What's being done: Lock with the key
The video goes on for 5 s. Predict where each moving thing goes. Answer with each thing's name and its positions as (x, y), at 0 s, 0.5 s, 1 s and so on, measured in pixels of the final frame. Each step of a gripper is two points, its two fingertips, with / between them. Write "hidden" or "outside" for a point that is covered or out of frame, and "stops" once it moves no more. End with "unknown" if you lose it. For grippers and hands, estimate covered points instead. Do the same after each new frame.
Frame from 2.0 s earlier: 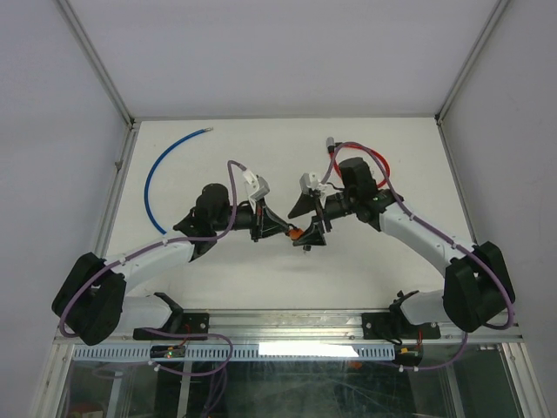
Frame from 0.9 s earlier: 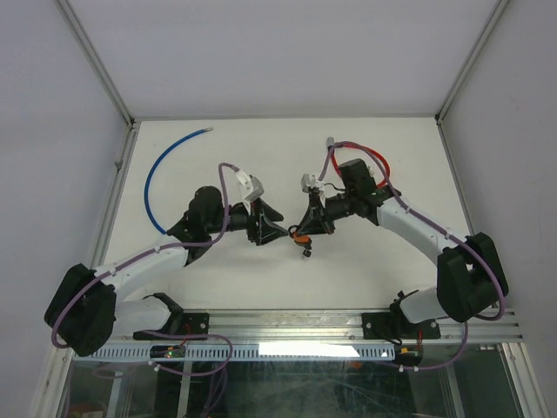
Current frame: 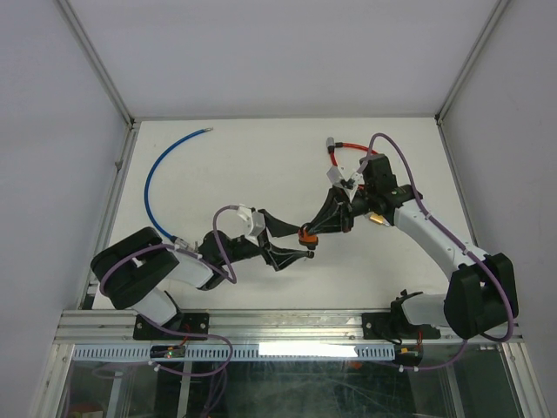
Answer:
orange padlock: (307, 236) (307, 236) (307, 236) (308, 237) (299, 227) hidden hidden hidden hidden hidden hidden
black-headed keys: (310, 253) (310, 254) (310, 254) (311, 255) (299, 244) hidden hidden hidden hidden hidden hidden
robot's left gripper: (302, 230)/(307, 252) (309, 233)/(313, 249) (310, 236)/(313, 249) (313, 240)/(314, 246) (304, 232)/(306, 238) (283, 215)/(288, 220) (296, 215)/(301, 220) (296, 214)/(300, 219) (296, 222)/(300, 228) (298, 227)/(301, 233) (297, 228)/(301, 235)
robot's right gripper: (307, 231)/(306, 230) (307, 232)/(307, 232) (306, 233)/(306, 232) (306, 233)/(306, 233) (316, 238)/(310, 209) (315, 223)/(317, 208) (304, 214)/(312, 211) (307, 208)/(313, 208) (314, 216)/(317, 211) (316, 221)/(317, 218) (317, 223)/(318, 220)

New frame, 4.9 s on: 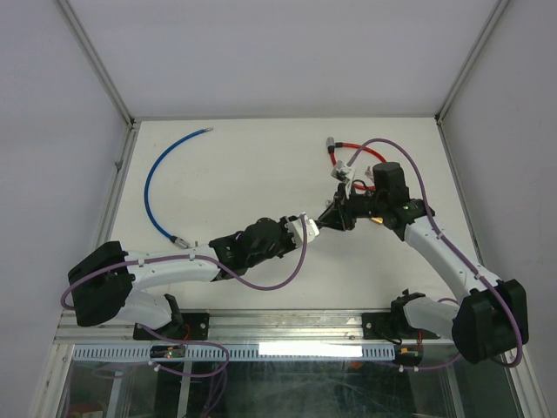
orange padlock: hidden hidden hidden hidden (308, 231) (305, 234) (304, 235) (304, 240) (304, 246) (304, 252) (304, 257)
robot's left gripper: (298, 228)/(301, 234) (296, 230)/(299, 236) (296, 231)/(299, 237) (296, 232)/(299, 238) (271, 217)/(288, 243) (281, 224)/(292, 254) (297, 231)/(302, 251) (304, 240)/(305, 244) (302, 256)/(303, 262) stops
robot's right gripper: (317, 222)/(318, 219) (316, 224)/(317, 223) (316, 227)/(317, 224) (316, 227)/(316, 226) (319, 222)/(319, 222) (318, 227)/(318, 227) (317, 228)/(317, 228) (316, 232)/(316, 231) (313, 251)/(313, 250) (312, 253)/(312, 253) (311, 255)/(311, 255)

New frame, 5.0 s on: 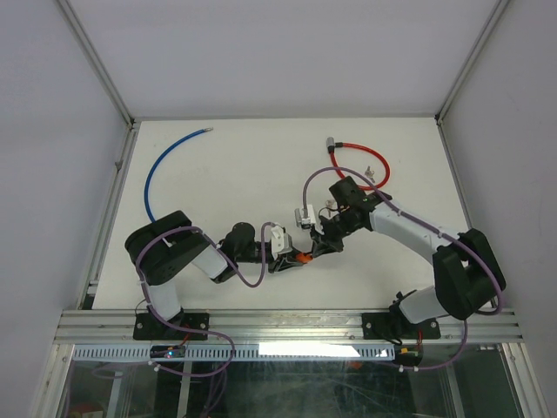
orange padlock: (304, 257) (302, 258) (301, 259) (300, 257) (302, 251) (303, 248) (304, 249) (307, 247) (317, 232) (315, 215) (290, 194)
black-headed keys: hidden hidden hidden (286, 264) (288, 260) (289, 259) (289, 259) (288, 258) (281, 247) (265, 210) (253, 186)
robot's left gripper: (304, 258)/(304, 263) (303, 258)/(304, 264) (303, 259)/(303, 264) (300, 253)/(302, 264) (287, 248)/(294, 270) (286, 244)/(293, 262) (294, 248)/(296, 253) (294, 253)/(295, 254) (285, 249)/(285, 250) (269, 198)/(269, 198) (255, 171)/(255, 170)
robot's right gripper: (311, 255)/(311, 255) (309, 258)/(309, 258) (308, 260)/(308, 259) (306, 252)/(306, 251) (309, 248)/(309, 247) (311, 244)/(311, 243) (312, 244)/(312, 244) (314, 243)/(314, 243) (328, 229)/(328, 228) (325, 218)/(325, 218) (298, 182)/(298, 182)

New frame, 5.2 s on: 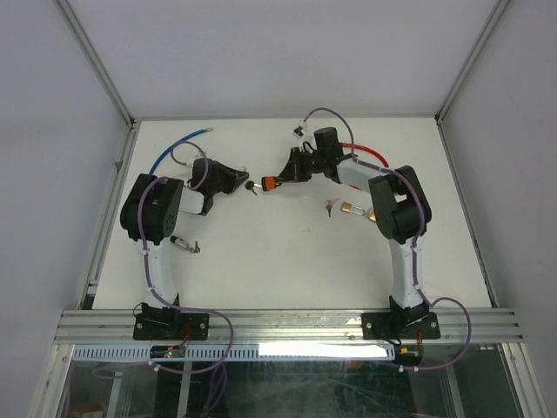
orange padlock: (272, 183) (252, 187) (253, 188) (253, 188) (253, 188) (253, 188) (253, 188) (253, 188) (253, 188) hidden hidden
black-headed keys: (251, 185) (229, 185) stops
blue cable lock: (166, 187) (166, 187) (166, 187) (166, 187) (166, 187) (166, 187) (167, 187) (176, 182) (182, 182) stops
robot's left gripper: (247, 175)/(248, 174) (221, 179)/(223, 175) (184, 182)/(200, 164) (164, 215)/(182, 194) (162, 248)/(176, 222) (164, 246)/(173, 231) (169, 236)/(170, 235) (176, 218)/(176, 217) (192, 207)/(192, 206) (182, 216)/(199, 200) (168, 233)/(185, 210)
robot's right gripper: (278, 180)/(278, 180) (257, 183)/(260, 183) (270, 175)/(284, 167) (301, 209)/(306, 189) (305, 208)/(310, 191) (305, 208)/(310, 191) (305, 208)/(309, 191) (305, 209)/(308, 192) (306, 224)/(306, 201) (276, 245)/(270, 216) (227, 230)/(226, 211)

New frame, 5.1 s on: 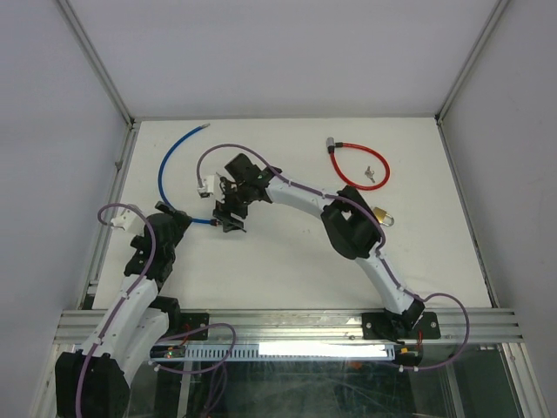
blue cable lock: (183, 182) (183, 182) (184, 183) (207, 196) (231, 206) (241, 210) (242, 212) (243, 213) (244, 209) (245, 188) (244, 134)
robot's left gripper: (166, 237)/(182, 213) (162, 240)/(177, 214) (162, 239)/(176, 213) (187, 218)/(207, 206) (246, 217)/(262, 239) (258, 219)/(271, 247) (268, 221)/(278, 245) (279, 231)/(281, 238) (275, 227)/(276, 230) (258, 194)/(261, 196) (249, 114)/(252, 117)
robot's right gripper: (225, 230)/(226, 213) (224, 232)/(225, 223) (225, 226)/(225, 221) (259, 226)/(259, 222) (296, 238)/(296, 234) (308, 238)/(308, 234) (309, 239)/(309, 236) (309, 240)/(309, 237) (311, 236)/(309, 222) (331, 215)/(335, 180) (323, 220)/(324, 189)

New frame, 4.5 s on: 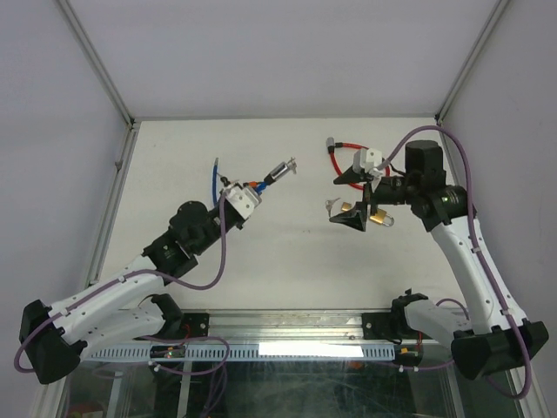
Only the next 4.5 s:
blue cable lock: (245, 186) (244, 131) (258, 128) (287, 128) (320, 121) (331, 115) (333, 138) (313, 160) (305, 180) (306, 192)
robot's left gripper: (258, 188)/(261, 191) (249, 112)/(253, 114) (269, 110)/(271, 114) (301, 113)/(303, 118) (331, 102)/(333, 106) (345, 103)/(347, 107) (343, 129)/(344, 133) (278, 129)/(280, 132) (296, 167)/(296, 169) (297, 178)/(296, 179)
robot's right gripper: (330, 217)/(334, 182) (323, 220)/(324, 190) (321, 218)/(322, 189) (322, 178)/(331, 182) (329, 173)/(331, 191) (333, 172)/(332, 190) (340, 172)/(340, 173) (343, 158)/(345, 157) (334, 179)/(335, 177) (325, 185)/(326, 183)

